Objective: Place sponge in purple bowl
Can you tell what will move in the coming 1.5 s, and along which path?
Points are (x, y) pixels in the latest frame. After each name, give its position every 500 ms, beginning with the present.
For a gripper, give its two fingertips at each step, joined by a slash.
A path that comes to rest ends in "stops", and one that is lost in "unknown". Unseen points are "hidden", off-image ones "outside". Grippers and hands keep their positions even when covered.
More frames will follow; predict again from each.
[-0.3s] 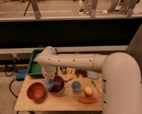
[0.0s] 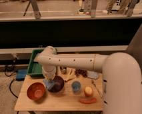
blue sponge: (49, 84) (50, 83) (50, 83) (52, 84)
robot's right gripper: (51, 80)/(47, 82) (52, 80)/(47, 82) (54, 79)/(47, 82) (56, 78)/(46, 83)

